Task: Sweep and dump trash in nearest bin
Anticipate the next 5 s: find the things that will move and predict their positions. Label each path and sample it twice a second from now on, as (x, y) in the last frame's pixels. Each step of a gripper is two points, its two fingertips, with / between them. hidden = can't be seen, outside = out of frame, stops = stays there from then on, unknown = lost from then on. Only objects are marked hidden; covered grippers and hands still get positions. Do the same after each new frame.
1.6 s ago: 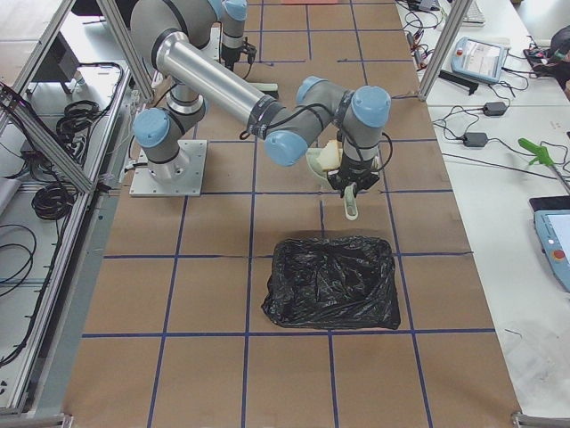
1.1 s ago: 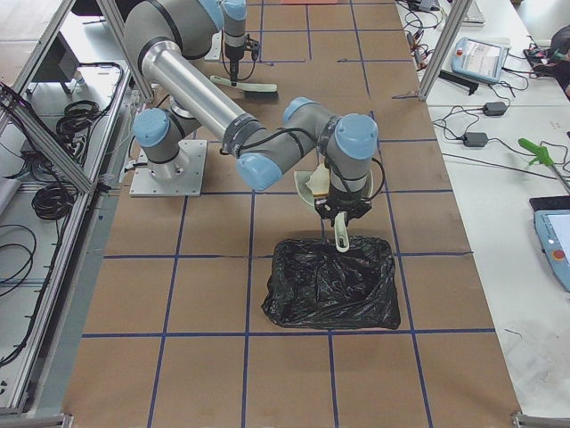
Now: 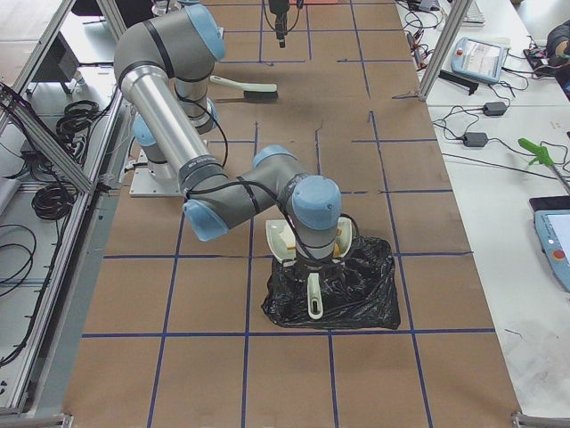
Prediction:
pale green dustpan: (310, 250) (313, 270) (316, 289) (321, 293) (325, 293) (325, 296) (321, 300) (318, 305) (319, 308) (323, 309) (327, 311)
white bread slice: (293, 235) (295, 254) (298, 273) (302, 274) (307, 272) (307, 274) (303, 280) (300, 285) (300, 286) (303, 284) (306, 283)
yellow-brown potato: (331, 245) hidden hidden hidden hidden hidden hidden (357, 268) hidden hidden hidden
robot's left gripper: (285, 36)/(283, 47) (287, 18)/(285, 29) (284, 3)/(283, 14) outside outside outside/(267, 4) outside/(265, 2) outside/(265, 2) outside/(265, 1) outside/(265, 2) outside/(266, 5)
robot's right gripper: (307, 285)/(319, 285) (317, 321)/(330, 321) (315, 331)/(328, 331) (326, 327)/(340, 327) (327, 324)/(341, 325) (325, 329)/(339, 330) (320, 340)/(335, 342) (312, 336)/(327, 338) (316, 334)/(331, 335) (318, 339)/(334, 341) (326, 329)/(342, 331)

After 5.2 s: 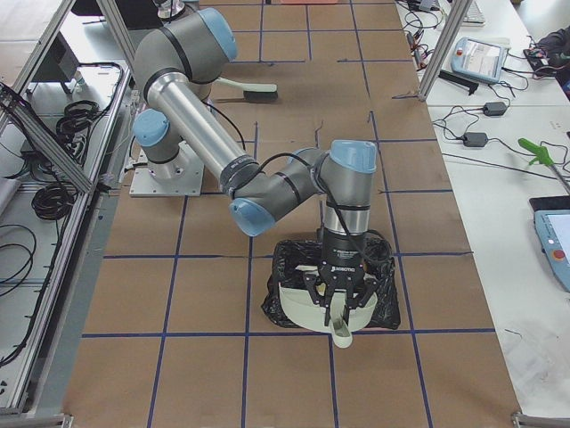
pale green dustpan: (329, 311) (322, 298) (315, 284) (308, 271) (310, 230) (328, 195) (340, 163) (350, 133) (356, 105) (355, 86) (351, 78)
robot's right gripper: (327, 328)/(343, 329) (322, 323)/(339, 325) (316, 317)/(333, 318) (301, 275)/(317, 276) (294, 234)/(308, 234) (313, 201)/(326, 200) (319, 174)/(330, 176) (323, 142)/(332, 145) (319, 111)/(325, 117) (322, 87)/(326, 93) (322, 75)/(324, 80)

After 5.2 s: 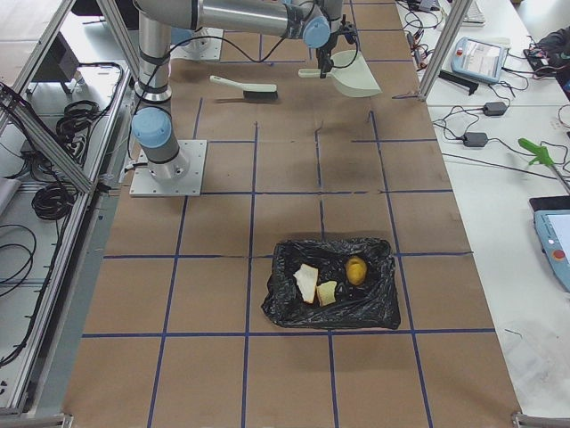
pale green dustpan: (350, 75) (345, 82) (342, 88) (344, 89) stops
robot's right gripper: (320, 73)/(322, 79) (316, 78)/(317, 83) (316, 82)/(317, 86) (319, 82)/(320, 87) (319, 84)/(320, 89) (320, 84)/(321, 91) (323, 77)/(325, 90) (322, 70)/(326, 84) (314, 71)/(321, 86) (303, 76)/(309, 92) (296, 66)/(301, 82)

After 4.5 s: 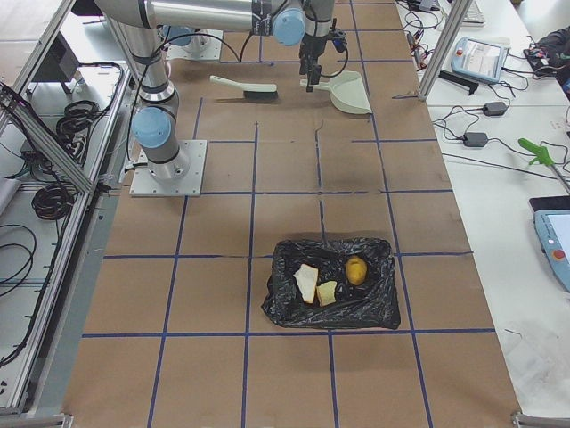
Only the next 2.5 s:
robot's right gripper: (302, 76)/(308, 92) (296, 65)/(301, 82) (293, 60)/(295, 77) stops

